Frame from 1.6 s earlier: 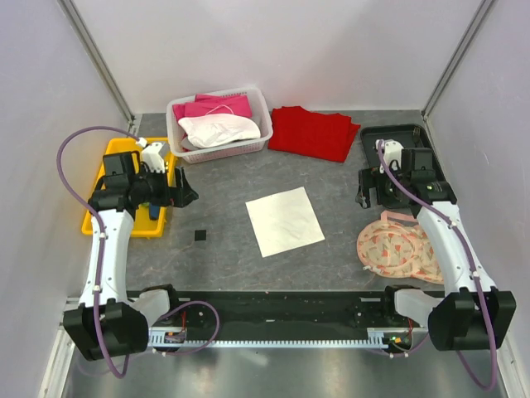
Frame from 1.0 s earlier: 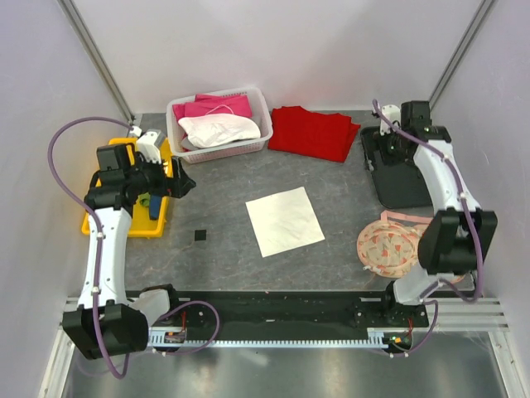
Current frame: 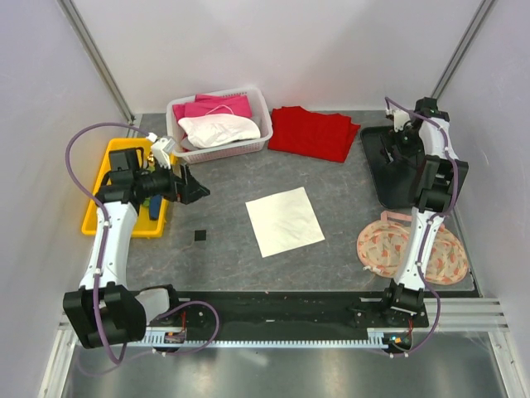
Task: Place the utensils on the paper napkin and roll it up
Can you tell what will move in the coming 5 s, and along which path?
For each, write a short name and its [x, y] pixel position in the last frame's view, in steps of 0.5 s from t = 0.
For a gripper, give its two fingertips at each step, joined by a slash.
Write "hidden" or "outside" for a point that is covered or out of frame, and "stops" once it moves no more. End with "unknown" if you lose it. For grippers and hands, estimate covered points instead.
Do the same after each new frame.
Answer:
purple spoon: [406, 163] [406, 163] [405, 163] [401, 165] [398, 151] [374, 172] [372, 176] [370, 175] [339, 178] [305, 188] [292, 199]
robot's left gripper: [191, 186]/[209, 191] [196, 188]/[213, 194] [201, 189]/[219, 196] [206, 190]/[223, 198] [218, 192]/[231, 202] [252, 232]/[253, 241] [262, 243]/[262, 249] [283, 249]/[284, 253] [266, 200]/[279, 217] [238, 198]/[257, 209] [237, 193]/[256, 202]
robot's right gripper: [387, 164]/[407, 157] [389, 162]/[405, 157] [397, 163]/[404, 161] [398, 164]/[398, 164] [399, 142]/[399, 142] [374, 169]/[374, 169] [373, 169]/[373, 169] [372, 169]/[372, 169] [344, 166]/[344, 166] [295, 193]/[295, 193] [293, 195]/[293, 195]

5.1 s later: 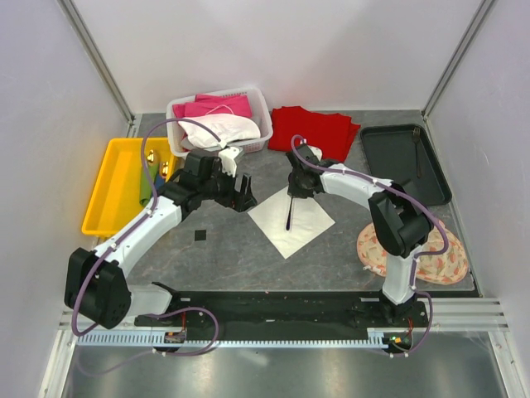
robot's right gripper: [293, 195]/[293, 195] [293, 195]/[293, 195] [293, 197]/[293, 197] [290, 197]/[295, 198] [283, 197]/[290, 198] [279, 189]/[290, 190] [352, 142]/[377, 146] [403, 145]/[422, 147] [406, 152]/[424, 154] [409, 152]/[424, 155] [406, 152]/[408, 153]

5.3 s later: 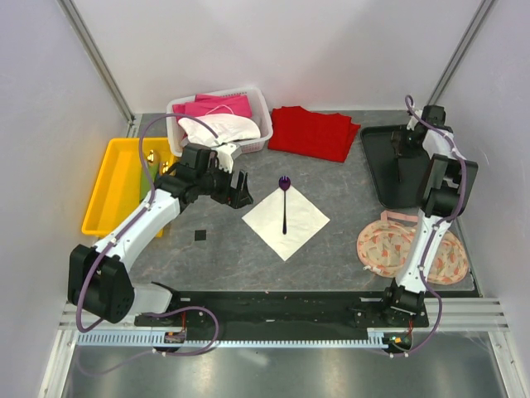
black fork: [397, 158] [365, 173] [321, 190] [294, 204] stops
robot's left gripper: [233, 192]/[252, 200] [233, 192]/[252, 200] [233, 190]/[252, 199] [235, 189]/[254, 198] [237, 189]/[255, 198] [237, 189]/[255, 198] [237, 189]/[255, 198] [241, 206]/[249, 228] [279, 259]/[276, 270] [286, 253]/[284, 261] [288, 254]/[286, 261]
robot's right gripper: [398, 157]/[398, 157] [402, 145]/[402, 145] [327, 178]/[327, 178] [292, 207]/[292, 207] [291, 200]/[291, 200] [291, 202]/[291, 202] [288, 202]/[291, 202] [288, 181]/[304, 181] [292, 198]/[303, 199] stops

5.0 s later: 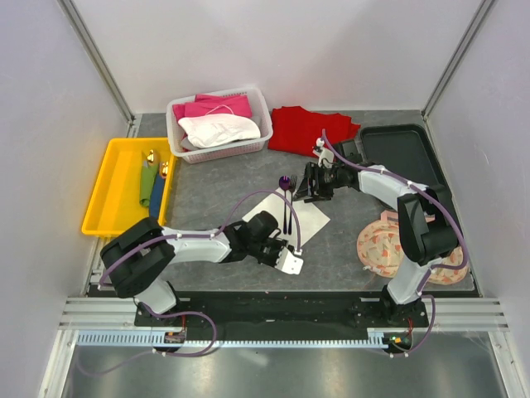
robot's left gripper: [288, 254]/[286, 261] [289, 257]/[289, 259] [290, 265]/[290, 265] [290, 258]/[287, 265] [288, 254]/[286, 261] [289, 255]/[289, 255] [291, 251]/[291, 251] [292, 224]/[292, 224] [289, 223]/[289, 223] stops
robot's right gripper: [294, 199]/[304, 201] [293, 200]/[303, 202] [296, 203]/[306, 206] [298, 205]/[307, 207] [300, 203]/[309, 206] [303, 201]/[313, 204] [305, 200]/[314, 204] [307, 211]/[313, 214] [308, 217]/[311, 219] [302, 221]/[303, 222] [295, 230]/[295, 230]

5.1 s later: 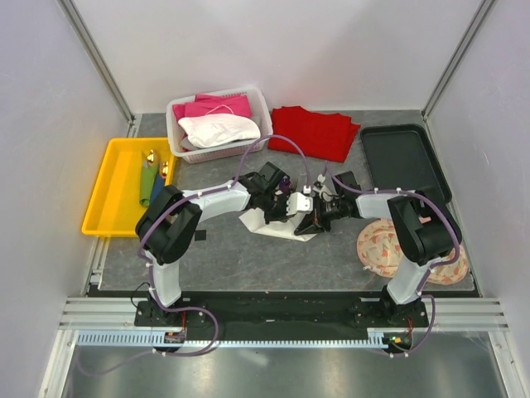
robot's left gripper: [286, 221]/[286, 221] [286, 221]/[286, 221] [281, 207]/[281, 213] [281, 225]/[281, 229] [282, 232]/[282, 235] [280, 232]/[280, 235] [276, 233]/[276, 235] [270, 231]/[270, 234] [263, 226]/[264, 229] [257, 225]/[258, 228] [260, 230]/[260, 233]

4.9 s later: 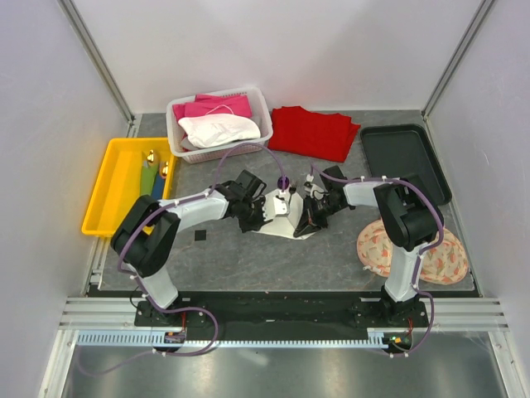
robot's left gripper: [258, 228]/[259, 230] [261, 233]/[262, 236] [261, 233]/[262, 235] [261, 234]/[262, 235] [261, 234]/[262, 235] [261, 234]/[262, 235] [261, 234]/[262, 235] [262, 234]/[262, 236] [267, 227]/[269, 232] [276, 214]/[279, 217] [280, 215]/[282, 217]
robot's right gripper: [295, 235]/[295, 235] [296, 226]/[296, 226] [291, 237]/[291, 237] [295, 234]/[295, 234] [290, 233]/[290, 233] [299, 233]/[299, 233] [306, 234]/[306, 234] [287, 223]/[287, 223] stops

